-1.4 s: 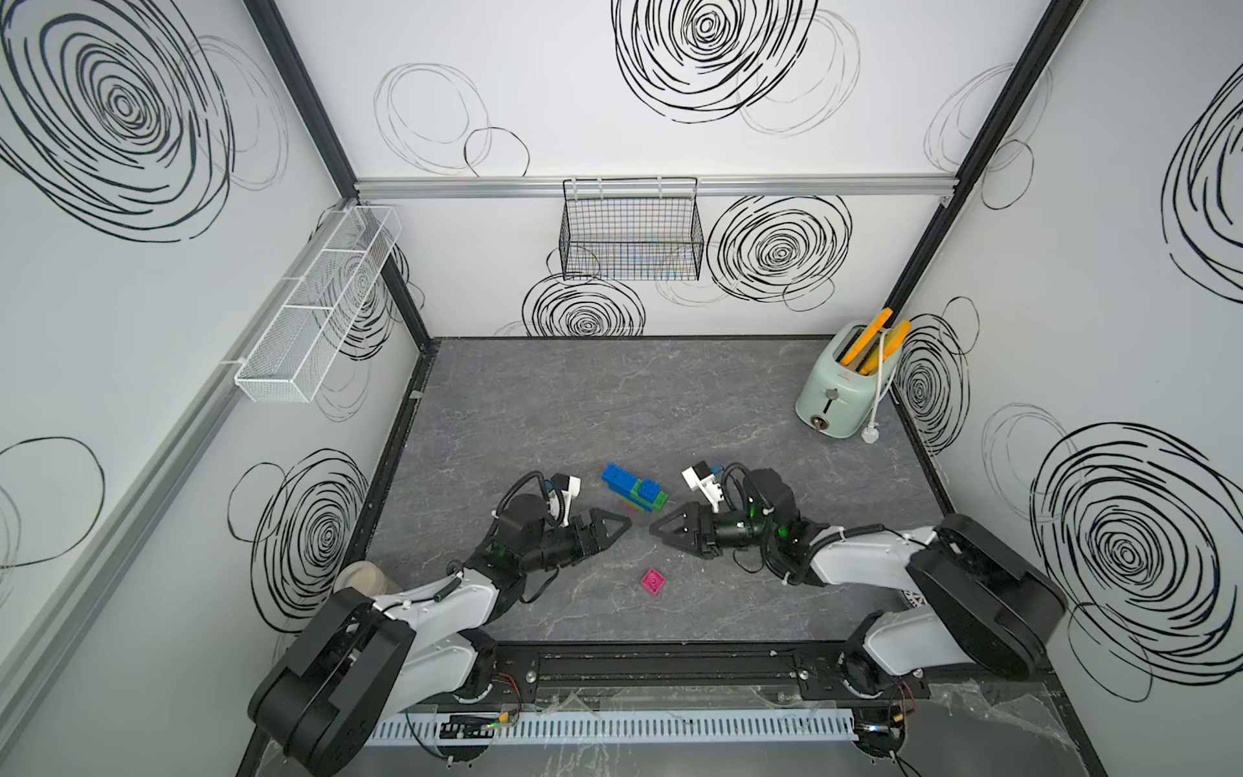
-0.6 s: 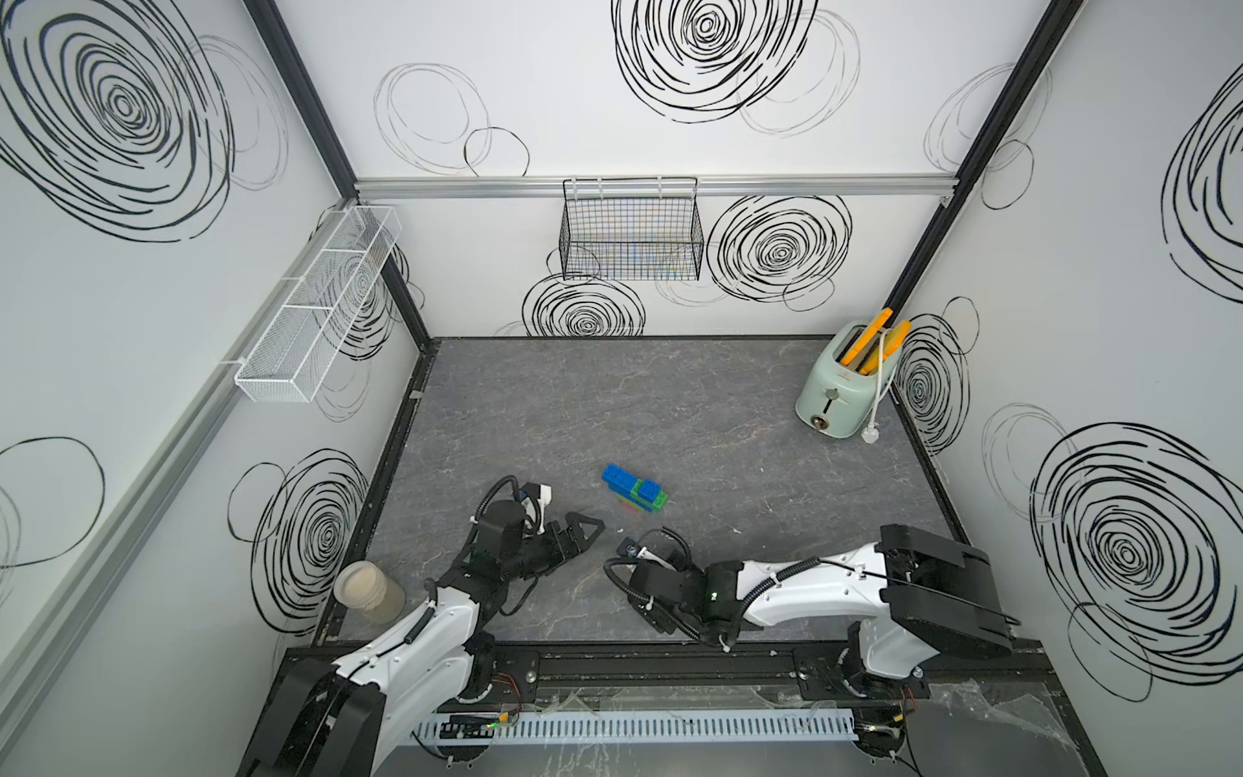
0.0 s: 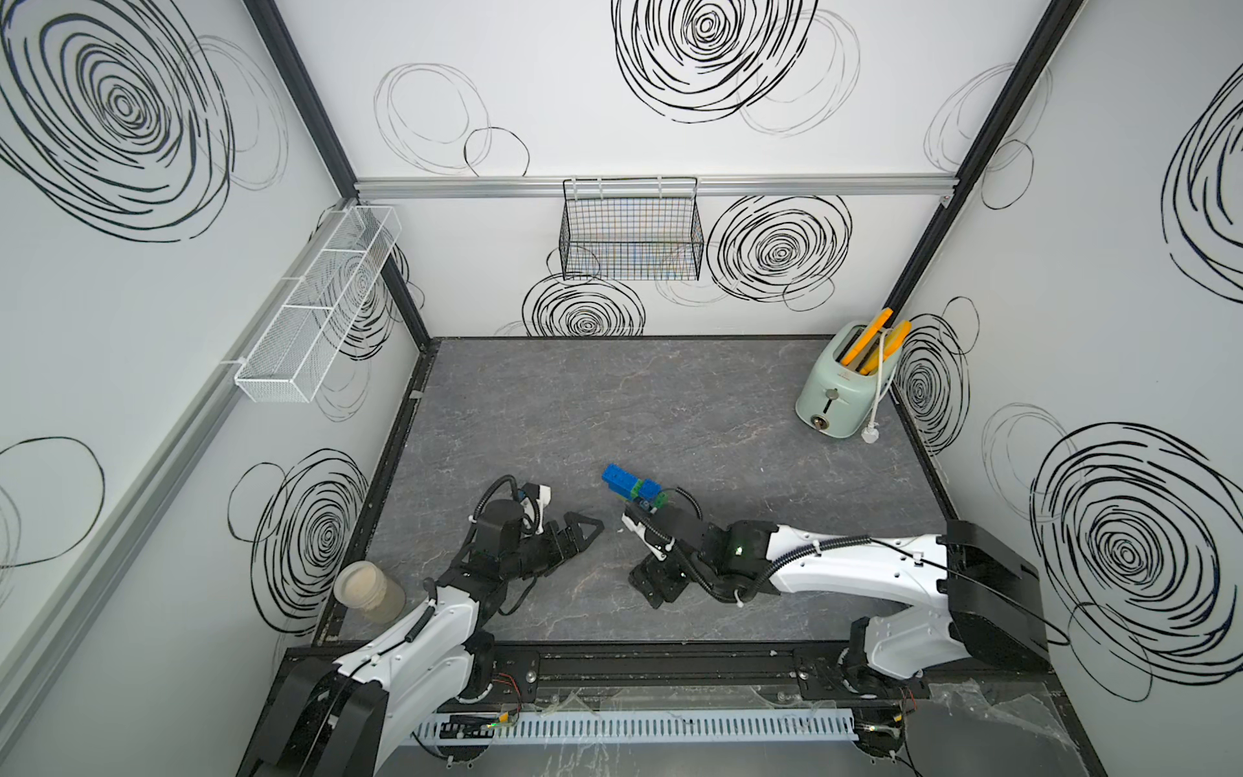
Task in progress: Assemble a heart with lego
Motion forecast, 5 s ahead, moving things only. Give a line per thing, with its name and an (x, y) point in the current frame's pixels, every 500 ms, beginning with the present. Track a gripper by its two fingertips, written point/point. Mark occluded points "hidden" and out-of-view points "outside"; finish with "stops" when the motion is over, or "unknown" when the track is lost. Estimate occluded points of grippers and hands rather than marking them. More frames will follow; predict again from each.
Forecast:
small pink lego brick: hidden hidden hidden hidden (653, 557) hidden hidden (691, 552) (679, 562) (666, 573) (666, 575)
right gripper: (631, 577)/(653, 606) (630, 581)/(653, 610) (630, 585)/(653, 614) (637, 583)/(660, 611) (664, 560)/(685, 584) (641, 562)/(659, 591) (653, 553)/(669, 585) (690, 546)/(694, 562) (683, 556)/(687, 565) (668, 565)/(674, 575) (645, 563)/(672, 579)

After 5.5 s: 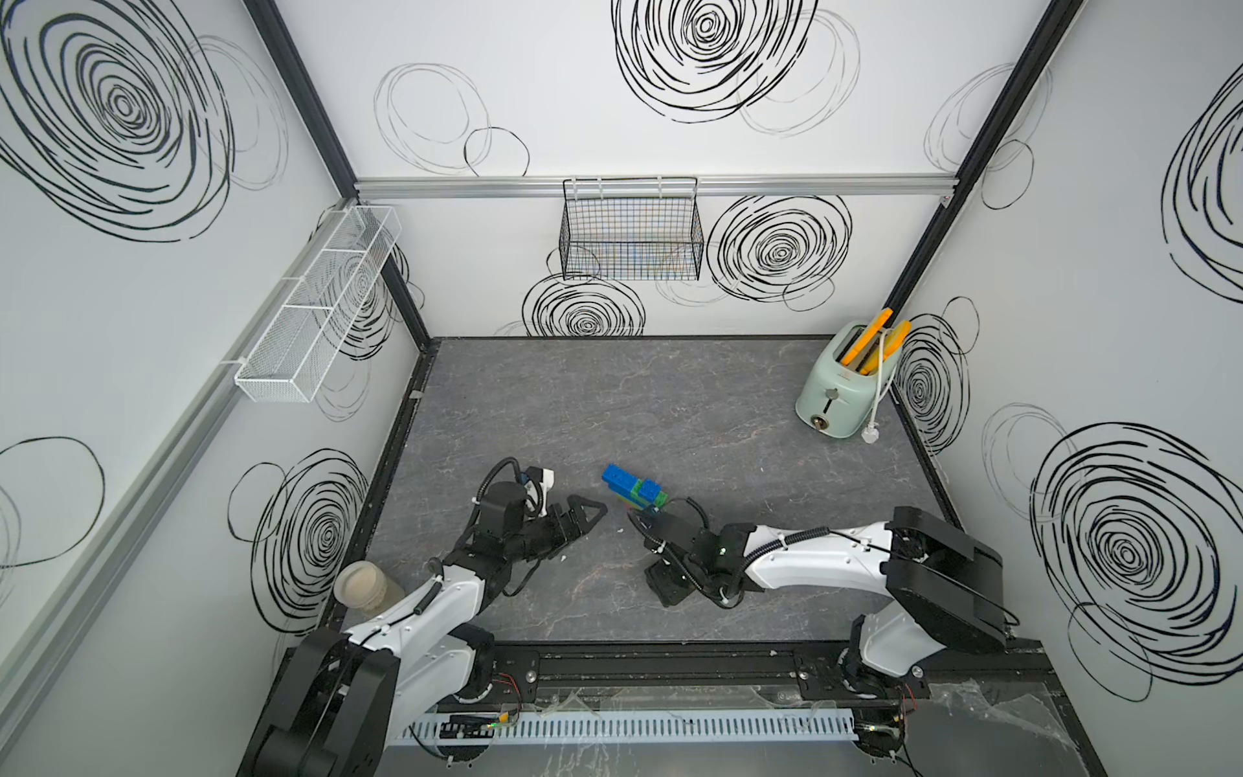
small pink lego brick: hidden hidden hidden (693, 480) (676, 461) (660, 460) (650, 460) (645, 466) (639, 481) (639, 482) (653, 493)
blue and green lego assembly: (635, 488) (635, 488) (635, 488) (637, 489) (643, 496) (640, 496) (639, 495) (639, 495) (639, 499) (652, 505) (662, 510)
left gripper: (608, 505)/(602, 515) (610, 484)/(602, 493) (608, 458)/(600, 472) (627, 449)/(611, 477) (634, 463)/(615, 498) (618, 460)/(603, 494) (614, 466)/(600, 496) (612, 474)/(602, 497) (614, 476)/(604, 497) (626, 483)/(618, 501) (637, 485)/(627, 503)
right gripper: (647, 573)/(666, 604) (656, 571)/(678, 602) (666, 548)/(686, 580) (682, 488)/(695, 507) (669, 457)/(680, 471) (652, 456)/(663, 469) (641, 458)/(654, 470) (635, 464)/(649, 475) (631, 477)/(645, 489) (631, 478)/(645, 490) (647, 489)/(659, 502)

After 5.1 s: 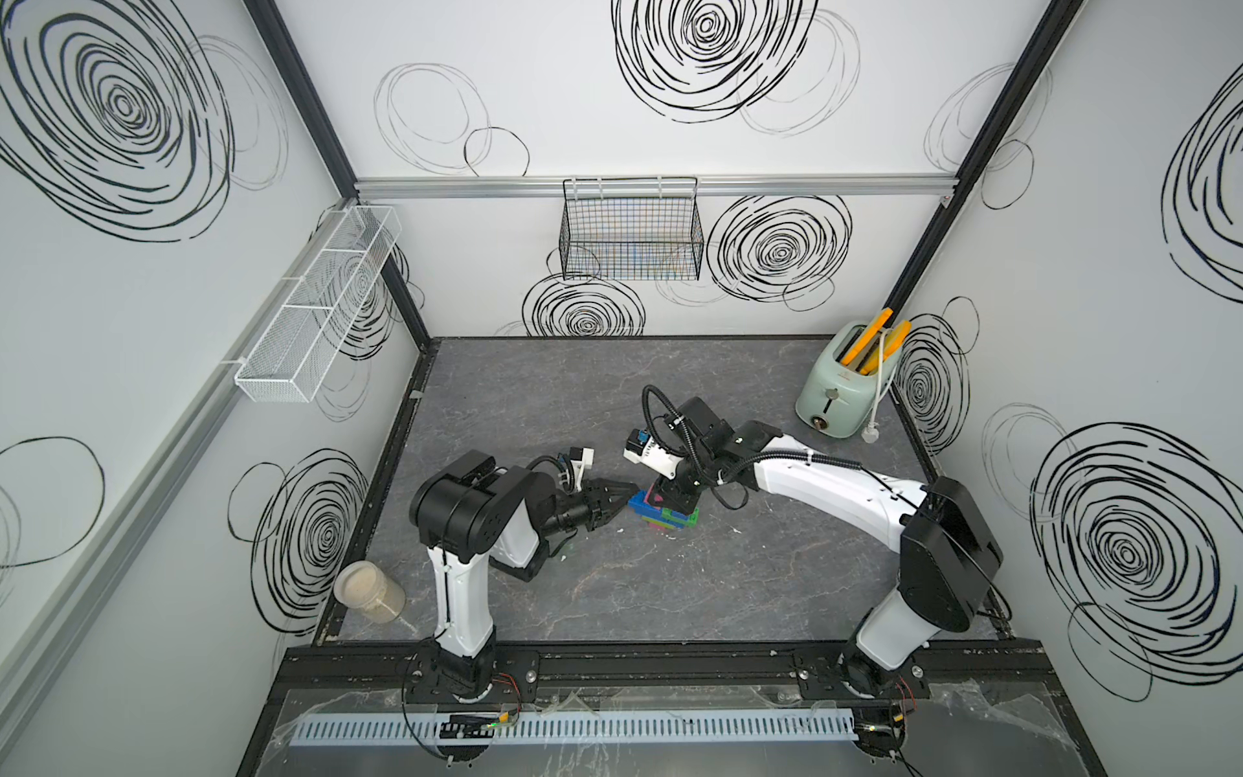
left gripper: (639, 486)/(629, 503) (643, 490)/(633, 507) (643, 490)/(632, 507) (640, 490)/(631, 507) (639, 490)/(630, 507) (642, 490)/(631, 507) (642, 490)/(631, 507) (631, 481)/(620, 500) (606, 459)/(593, 482) (588, 449)/(574, 474) (576, 449)/(560, 474)

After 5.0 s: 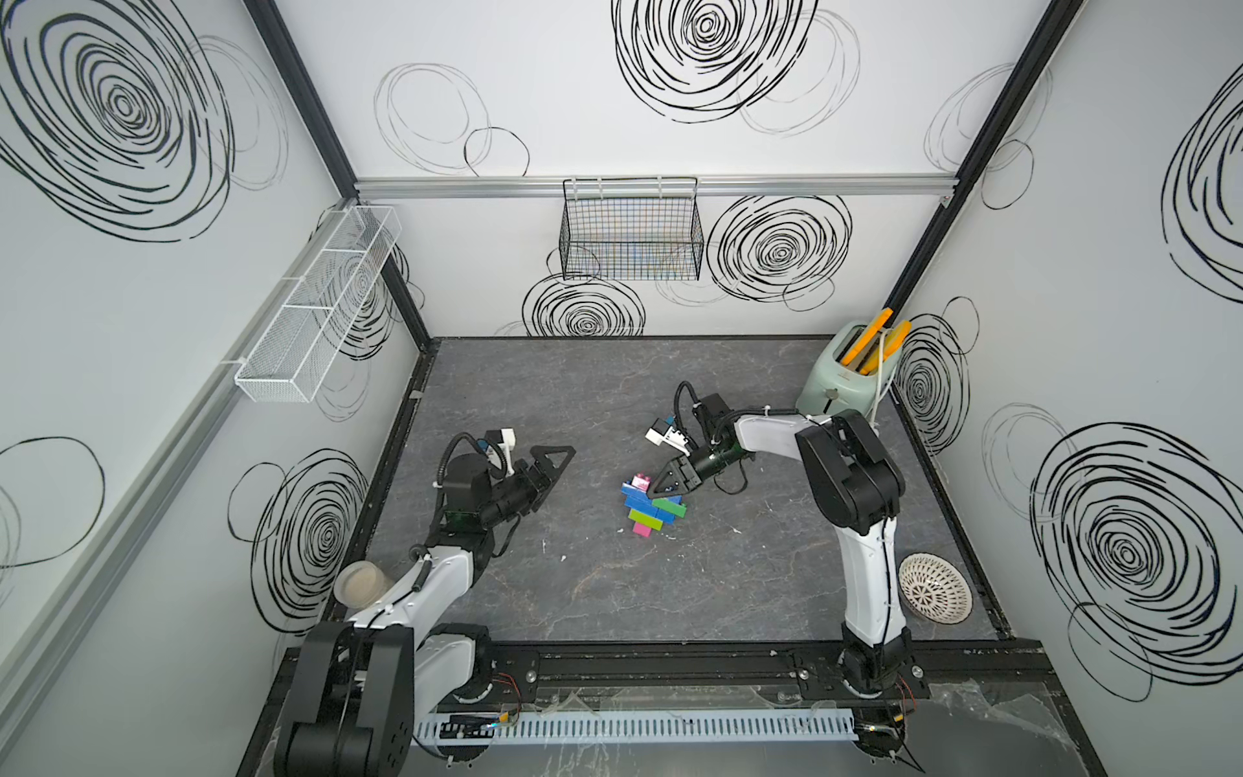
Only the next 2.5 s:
left gripper: (575, 449)/(559, 474) (570, 442)/(557, 465) (537, 433)/(539, 457) (506, 439)/(522, 468) (512, 449)/(526, 483) (518, 442)/(531, 481)
right gripper: (649, 484)/(653, 495) (647, 478)/(651, 490) (650, 470)/(662, 482) (675, 468)/(693, 485) (718, 462)/(729, 486) (758, 443)/(763, 470)

